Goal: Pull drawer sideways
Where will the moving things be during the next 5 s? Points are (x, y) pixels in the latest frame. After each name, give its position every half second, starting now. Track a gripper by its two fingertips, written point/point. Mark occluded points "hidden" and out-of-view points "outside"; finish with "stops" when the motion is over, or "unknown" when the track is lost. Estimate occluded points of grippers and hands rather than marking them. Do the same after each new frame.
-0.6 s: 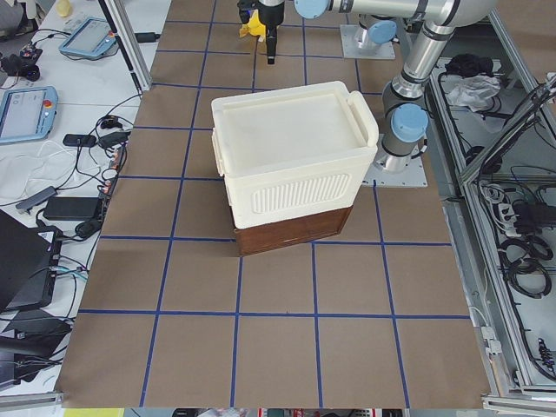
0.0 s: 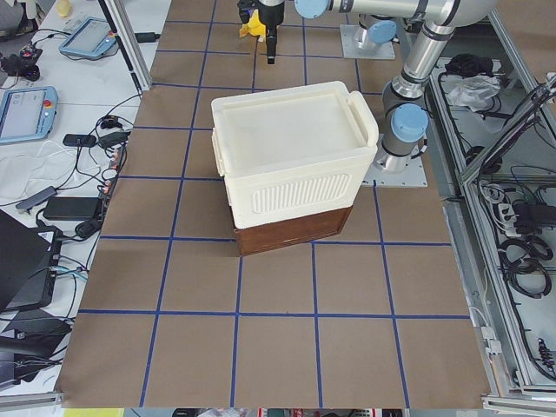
black robot gripper: (271, 63)/(271, 58) (271, 63)/(271, 58) (271, 64)/(271, 58) (270, 65)/(270, 60) (272, 77)/(271, 71) (274, 92)/(269, 86) (275, 107)/(267, 103) (276, 122)/(265, 119) (276, 129)/(264, 128) (275, 135)/(263, 134) (275, 140)/(262, 141)

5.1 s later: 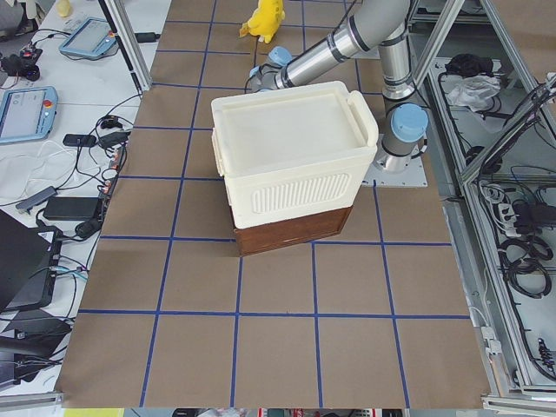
black robot gripper: (275, 142)/(261, 142) (271, 139)/(265, 139) (271, 136)/(268, 136) (272, 133)/(269, 133) (274, 130)/(270, 130) (274, 126)/(271, 126) (275, 123)/(271, 123) (277, 118)/(269, 118) (278, 108)/(267, 109) (274, 84)/(268, 88) (274, 69)/(274, 66)

